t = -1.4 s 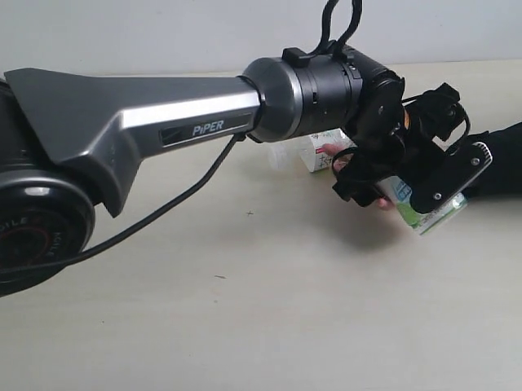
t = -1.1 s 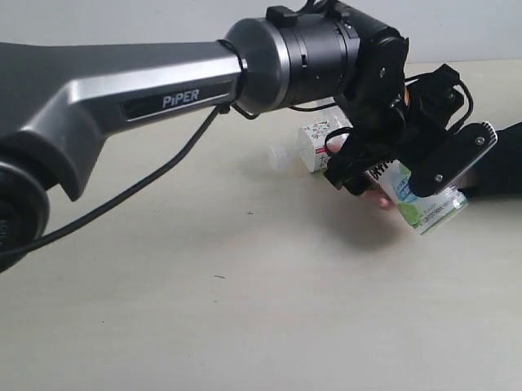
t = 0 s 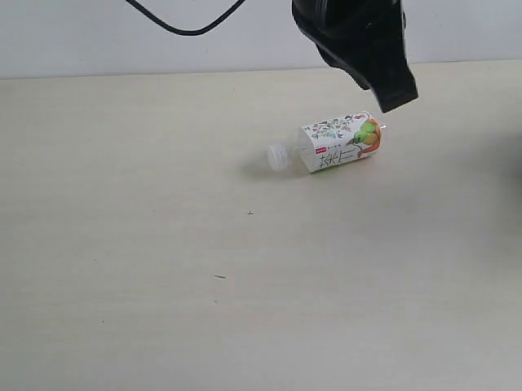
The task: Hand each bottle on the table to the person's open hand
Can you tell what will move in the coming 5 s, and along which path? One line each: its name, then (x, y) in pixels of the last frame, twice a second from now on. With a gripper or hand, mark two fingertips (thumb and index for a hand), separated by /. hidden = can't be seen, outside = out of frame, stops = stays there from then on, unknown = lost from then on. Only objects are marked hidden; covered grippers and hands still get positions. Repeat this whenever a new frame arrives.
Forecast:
person's hand: outside outside outside outside (474, 56)/(410, 117) (445, 68)/(377, 126) (396, 87)/(321, 142) (395, 87)/(321, 138) stops
robot's left gripper: (372, 87)/(373, 90) (329, 233)/(330, 235) (246, 209)/(247, 211) (154, 241)/(156, 243) (160, 229)/(162, 230) (160, 225)/(162, 227) (219, 157)/(221, 159) (273, 66)/(275, 67) (310, 100)/(310, 100) (335, 96)/(355, 135) (333, 91)/(356, 129)

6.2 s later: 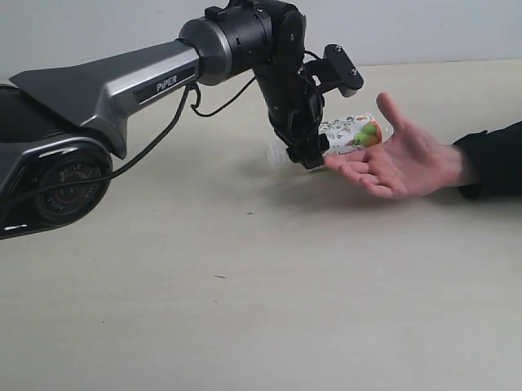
bottle with white fruit label: (329, 143) (329, 141) (328, 141) (316, 112) (312, 52) (347, 33) (409, 84) (406, 120) (405, 149) (401, 154) (392, 156)
person's hand: (382, 95)/(325, 158) (380, 96)/(321, 164) (380, 95)/(318, 165) (380, 95)/(318, 164) (379, 97)/(317, 160) (379, 97)/(317, 159) (379, 97)/(317, 157) (380, 100)/(318, 159) (383, 106)/(318, 161) (386, 113)/(318, 163) (388, 117)/(318, 164)
robot's left gripper: (306, 132)/(321, 170) (302, 143)/(316, 181) (299, 149)/(311, 182) (290, 125)/(306, 157) (281, 82)/(315, 106) (319, 55)/(381, 73) (373, 131)/(450, 130) (418, 180)/(486, 168) (409, 207)/(465, 195) (399, 206)/(470, 191) (413, 183)/(494, 164)

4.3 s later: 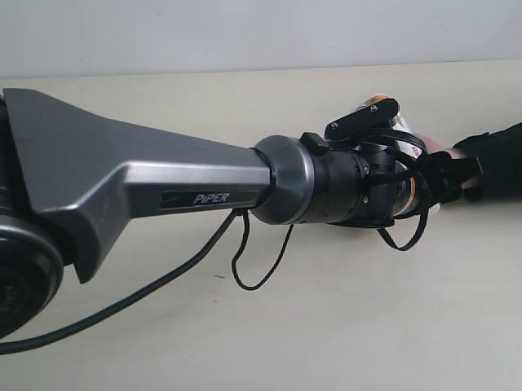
bottle with white fruit label: (404, 152) (398, 158) (384, 154) (372, 151) hidden hidden hidden hidden hidden hidden hidden
person's hand: (385, 110)/(318, 162) (388, 116)/(318, 164) (388, 119)/(317, 163) (388, 121)/(316, 163) outside outside outside outside outside outside outside
robot's left gripper: (404, 205)/(463, 193) (404, 194)/(480, 174) (416, 149)/(505, 129) (396, 83)/(401, 82) (336, 100)/(337, 100) (327, 179)/(329, 180) (237, 106)/(239, 107) outside outside outside outside

